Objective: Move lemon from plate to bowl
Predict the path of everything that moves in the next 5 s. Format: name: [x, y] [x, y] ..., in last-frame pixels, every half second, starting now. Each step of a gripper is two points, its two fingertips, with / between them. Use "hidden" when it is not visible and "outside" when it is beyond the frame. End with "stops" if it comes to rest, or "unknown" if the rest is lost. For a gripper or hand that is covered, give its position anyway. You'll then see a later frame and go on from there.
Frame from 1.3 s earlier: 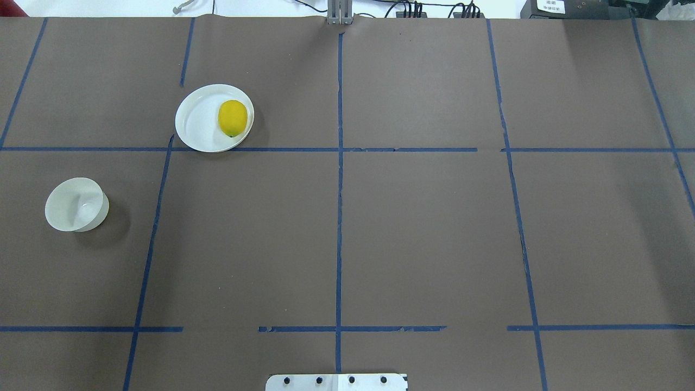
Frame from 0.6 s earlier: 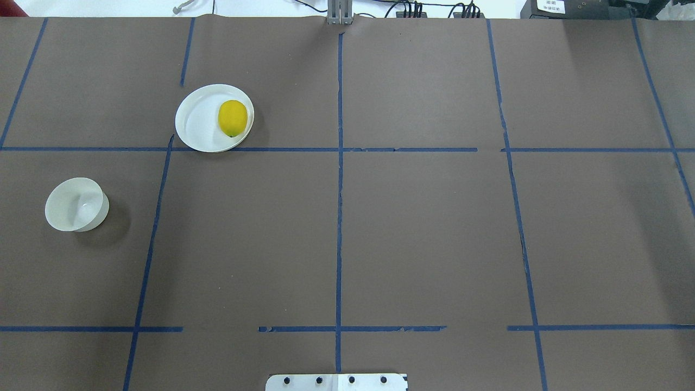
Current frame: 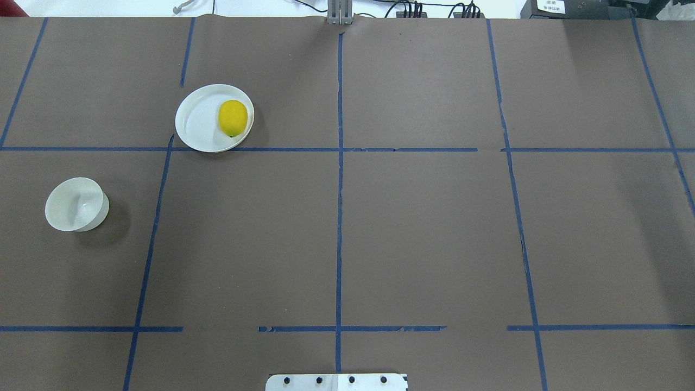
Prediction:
yellow lemon: [232, 117] [232, 117] [232, 117] [232, 117] [232, 117] [232, 117] [230, 116] [226, 113] [202, 96] [111, 122] [21, 157]
robot's left gripper: outside outside/[33, 79] [115, 74]/[157, 74] [174, 87]/[214, 85] [208, 108]/[245, 105] [214, 120]/[251, 117] [215, 121]/[249, 119] [214, 115]/[240, 112] [167, 88]/[196, 88] [72, 107]/[104, 113] [11, 157]/[44, 163]

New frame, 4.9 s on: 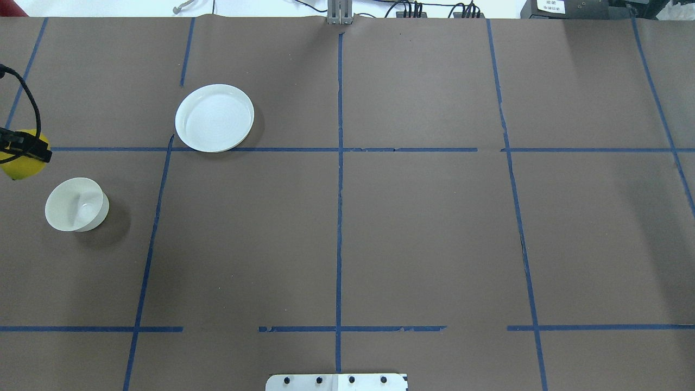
yellow lemon: [22, 154] [33, 178] [64, 205] [75, 204] [81, 205] stops
robot's left gripper: [14, 151]/[47, 158] [25, 193]/[56, 196] [56, 203]/[85, 204] [66, 201]/[93, 202] [58, 200]/[96, 202] [36, 183]/[77, 185] outside outside outside outside outside

